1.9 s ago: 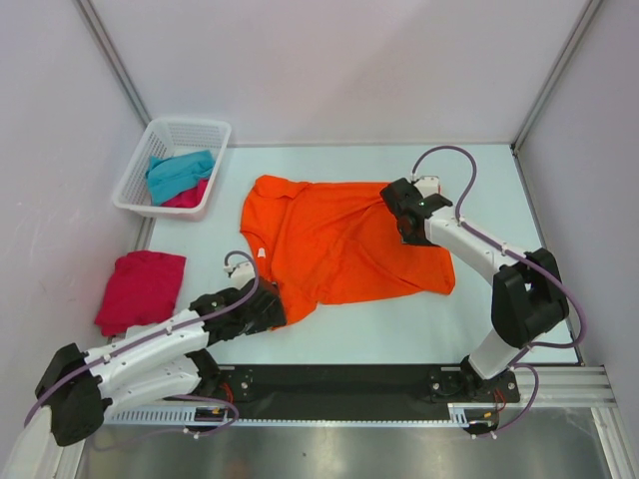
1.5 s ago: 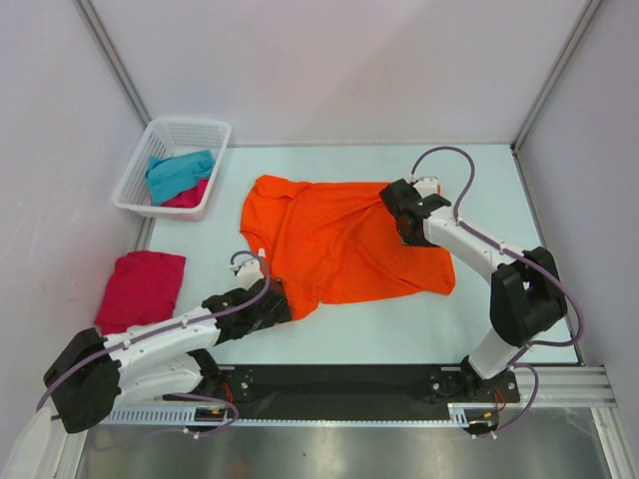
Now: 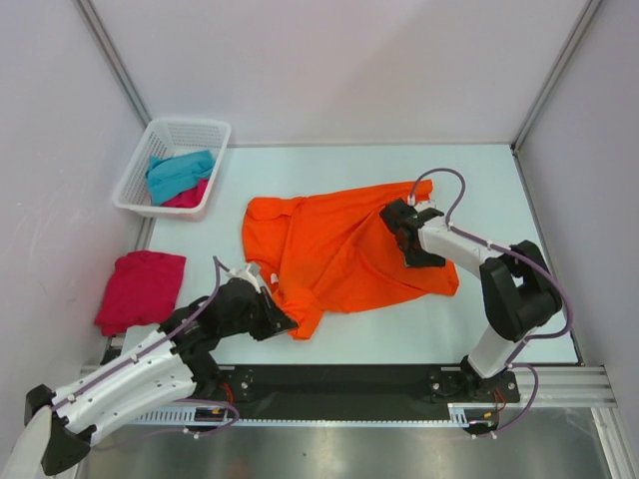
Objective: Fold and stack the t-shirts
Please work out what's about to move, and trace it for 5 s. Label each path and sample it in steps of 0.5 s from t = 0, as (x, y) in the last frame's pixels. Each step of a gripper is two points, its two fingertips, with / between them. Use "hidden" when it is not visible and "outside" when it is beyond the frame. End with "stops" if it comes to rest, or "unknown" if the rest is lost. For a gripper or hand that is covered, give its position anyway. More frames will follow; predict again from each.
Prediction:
orange t-shirt: (342, 252) (341, 249) (341, 250) (338, 254) (335, 255) (332, 255) (332, 247) stops
robot's left gripper: (295, 324)/(295, 324) (283, 314)/(283, 314) (281, 313)/(282, 313) (274, 315)/(274, 315) (272, 315)/(272, 315) (268, 296)/(268, 296) (261, 265)/(261, 265) (256, 255)/(275, 237) (251, 262)/(271, 245) (256, 298)/(277, 282) (260, 277)/(282, 261)
robot's right gripper: (423, 265)/(441, 264) (434, 284)/(453, 285) (429, 287)/(447, 288) (422, 292)/(434, 293) (426, 290)/(426, 290) (435, 271)/(435, 271) (414, 228)/(414, 228) (418, 225)/(420, 225) (421, 224)/(426, 224) (424, 240)/(430, 240) (416, 246)/(422, 246)

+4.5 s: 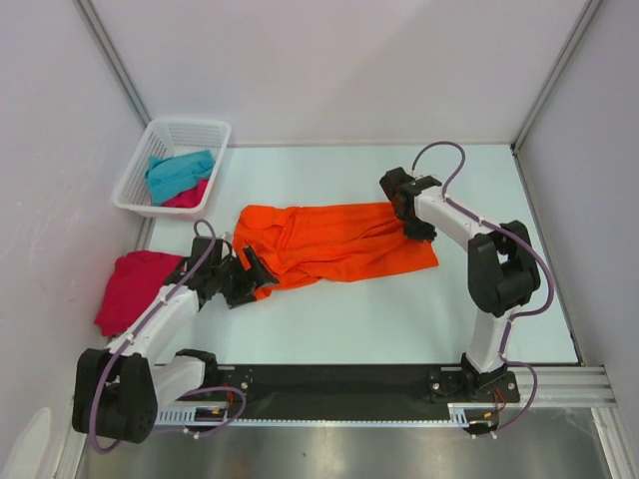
robot's left gripper: (256, 298)/(277, 282) (260, 277)/(282, 261) (262, 267)/(282, 252) (258, 290)/(270, 281) (259, 296)/(267, 290) (242, 295)/(263, 281) (246, 298)/(262, 288) (255, 293)/(255, 293) (242, 288)/(242, 288) (230, 286)/(230, 286) (220, 283)/(220, 283)
robot's right gripper: (424, 240)/(430, 240) (416, 246)/(422, 246) (416, 254)/(418, 254) (418, 257)/(421, 257) (422, 259)/(425, 259) (421, 259)/(426, 259) (424, 261)/(425, 261) (425, 261)/(425, 261) (433, 267)/(433, 267) (450, 271)/(450, 271) (462, 279)/(462, 279)

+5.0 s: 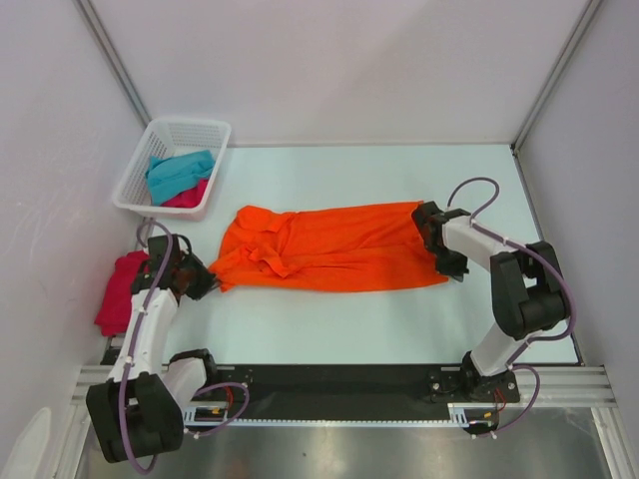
robot's left gripper: (219, 283)/(219, 283) (213, 291)/(234, 270) (222, 281)/(242, 260) (241, 275)/(262, 257) (241, 281)/(263, 263) (241, 281)/(263, 263) (266, 273)/(289, 260) (286, 268)/(286, 268) (291, 244)/(291, 244) (287, 242)/(308, 228) (264, 238)/(288, 224)
robot's right gripper: (462, 278)/(462, 278) (449, 265)/(451, 265) (424, 248)/(430, 249) (422, 246)/(422, 246) (433, 235)/(433, 235) (426, 220)/(432, 220) (403, 220)/(411, 219) (409, 236)/(417, 235) (411, 240)/(418, 240) (412, 242)/(419, 242) (409, 250)/(416, 249)

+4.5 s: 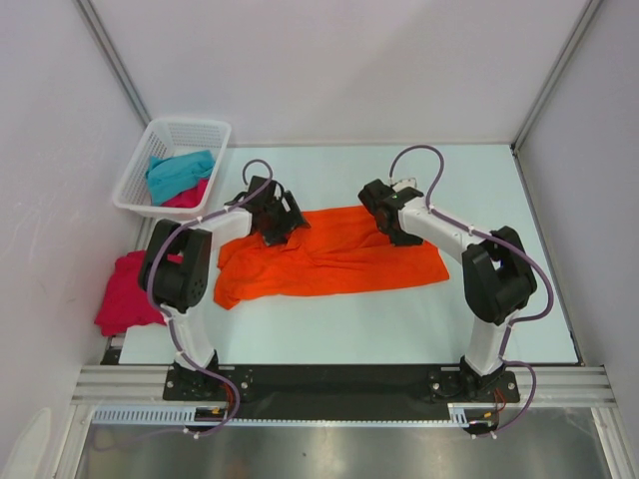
robot's left gripper: (287, 240)/(309, 227) (259, 237)/(283, 223) (233, 265)/(259, 250) (216, 264)/(242, 249) (227, 256)/(251, 243) (235, 256)/(252, 247) (241, 254)/(241, 254) (230, 252)/(230, 252) (221, 271)/(221, 271) (210, 283)/(238, 267) (225, 270)/(252, 254)
robot's right gripper: (412, 243)/(419, 242) (407, 250)/(414, 249) (403, 260)/(410, 259) (409, 261)/(416, 260) (413, 261)/(420, 260) (414, 262)/(421, 261) (413, 262)/(420, 261) (411, 268)/(418, 267) (407, 269)/(414, 268) (420, 259)/(428, 258) (418, 245)/(427, 244)

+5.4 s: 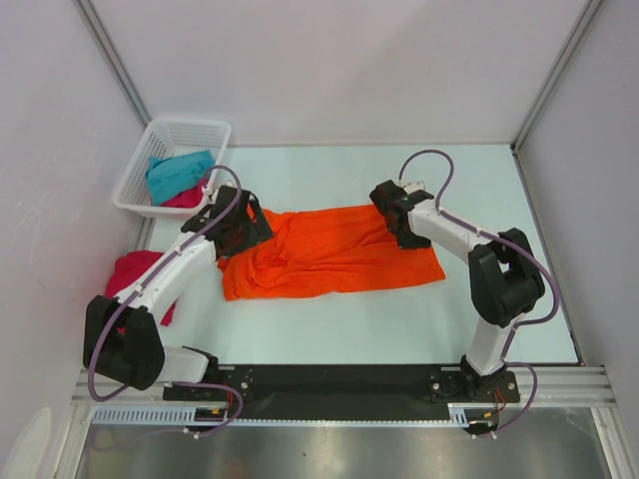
robot's left gripper: (240, 249)/(268, 235) (239, 248)/(267, 235) (261, 250)/(290, 244) (260, 257)/(282, 254) (269, 257)/(269, 257) (279, 218)/(279, 218) (256, 228)/(287, 225) (230, 218)/(261, 210) (229, 208)/(258, 198) (228, 214)/(257, 205) (233, 219)/(260, 209)
robot's right gripper: (417, 246)/(426, 246) (416, 250)/(424, 249) (419, 256)/(427, 255) (420, 258)/(428, 257) (421, 259)/(429, 258) (419, 260)/(427, 259) (420, 260)/(428, 259) (414, 215)/(423, 215) (419, 215)/(429, 215) stops

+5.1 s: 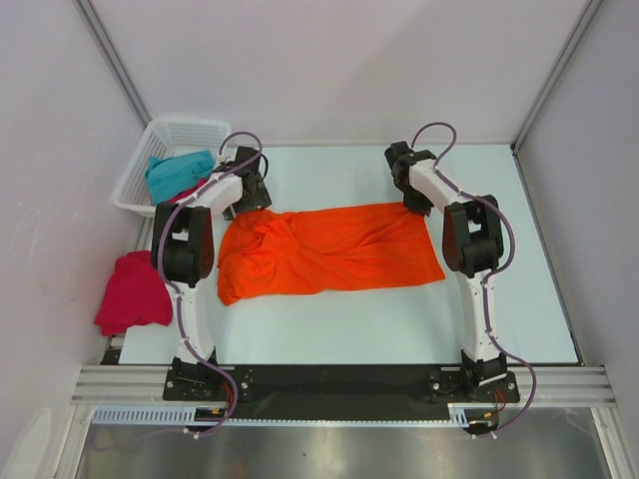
robot's left gripper: (234, 218)/(260, 209) (251, 214)/(251, 214) (251, 214)/(251, 214) (245, 193)/(245, 193) (242, 188)/(242, 188) stops
robot's right gripper: (426, 214)/(429, 214) (427, 219)/(427, 219) (427, 217)/(427, 217) (434, 197)/(434, 197) (425, 195)/(433, 195) (413, 210)/(422, 210) (415, 208)/(415, 208) (417, 206)/(417, 206) (420, 196)/(422, 196) (411, 203)/(420, 203) (409, 199)/(419, 199)

